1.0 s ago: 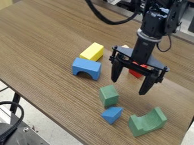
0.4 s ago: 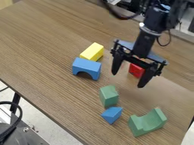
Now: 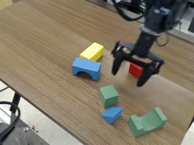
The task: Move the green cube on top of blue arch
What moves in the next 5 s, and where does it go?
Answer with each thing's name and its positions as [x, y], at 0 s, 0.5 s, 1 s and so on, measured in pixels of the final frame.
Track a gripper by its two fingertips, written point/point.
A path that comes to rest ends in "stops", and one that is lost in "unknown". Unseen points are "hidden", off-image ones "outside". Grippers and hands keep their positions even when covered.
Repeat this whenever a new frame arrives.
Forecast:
green cube: [109, 96] [109, 96] [109, 96] [111, 96] [112, 97] [114, 97] [108, 83] [101, 65] [93, 58] [91, 52] [91, 53]
black robot gripper: [114, 74]/[139, 86] [107, 79]/[132, 88] [105, 82]/[131, 89] [105, 86]/[128, 90] [106, 90]/[125, 91] [106, 94]/[122, 92] [99, 80]/[117, 79] [89, 62]/[110, 62] [82, 55]/[102, 56] [80, 49]/[99, 49] [80, 49]/[99, 49]

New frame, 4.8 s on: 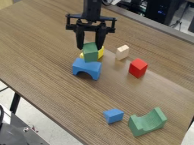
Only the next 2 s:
green cube: [90, 52] [91, 54] [91, 56] stops
black robot gripper: [80, 49]/[98, 50] [80, 48]/[101, 49] [79, 47]/[103, 49] [82, 46]/[109, 49] [97, 52]/[127, 59]

